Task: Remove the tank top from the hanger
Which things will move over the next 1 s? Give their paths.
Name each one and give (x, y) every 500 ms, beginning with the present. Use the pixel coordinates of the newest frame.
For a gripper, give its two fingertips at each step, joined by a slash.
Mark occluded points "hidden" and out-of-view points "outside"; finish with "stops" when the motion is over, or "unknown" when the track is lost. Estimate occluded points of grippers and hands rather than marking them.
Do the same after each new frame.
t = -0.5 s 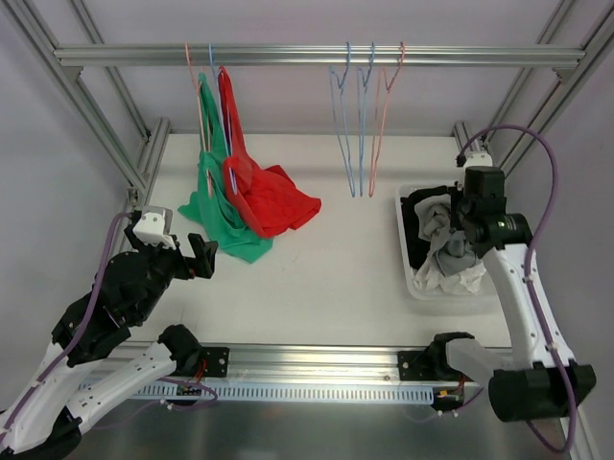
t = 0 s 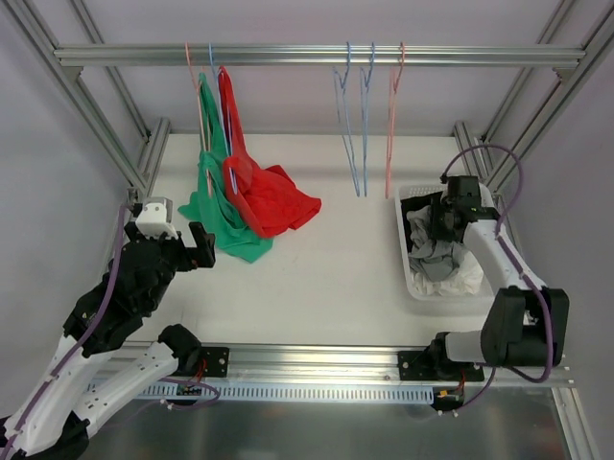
robot's left gripper: (172, 233)/(212, 234) (146, 233)/(187, 225) (154, 249)/(194, 243)
robot's right gripper: (433, 234)/(445, 235) (451, 212)/(492, 217) (453, 271)/(497, 273)

